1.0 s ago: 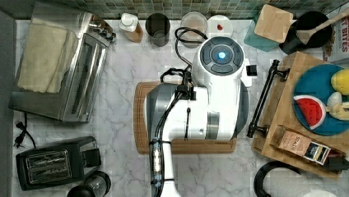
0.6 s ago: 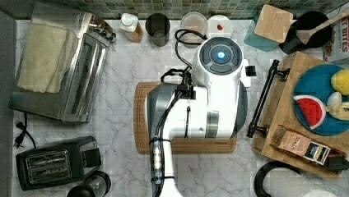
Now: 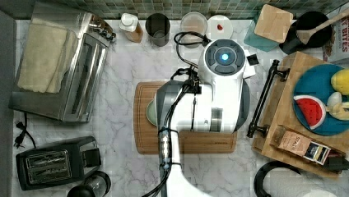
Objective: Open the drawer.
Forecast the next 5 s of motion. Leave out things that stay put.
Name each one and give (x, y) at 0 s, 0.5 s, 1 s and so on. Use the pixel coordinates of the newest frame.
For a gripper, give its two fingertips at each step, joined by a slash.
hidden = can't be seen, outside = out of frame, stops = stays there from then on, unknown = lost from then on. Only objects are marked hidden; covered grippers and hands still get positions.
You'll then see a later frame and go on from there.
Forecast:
gripper: (226, 90)/(201, 78) (249, 94)/(224, 85) (271, 98)/(247, 88) (276, 94)/(252, 84) (270, 89)/(246, 81) (279, 94)/(256, 85) (282, 92)/(259, 82) (280, 89)/(257, 80) (273, 95)/(252, 87) (269, 104)/(249, 94) (267, 100)/(247, 90)

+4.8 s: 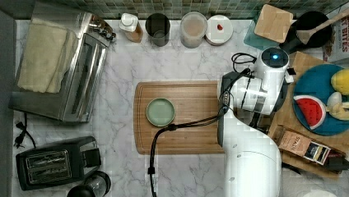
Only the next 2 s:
wooden drawer with black handle: (301, 113) (294, 111) (286, 108) (273, 103) (266, 100)
small green dish: (160, 112) (160, 112) (158, 113) (155, 119) (154, 122)
gripper: (269, 102)/(249, 92) (262, 97)/(243, 87) (254, 93)/(236, 81) (242, 86)/(225, 73) (229, 78)/(213, 65)

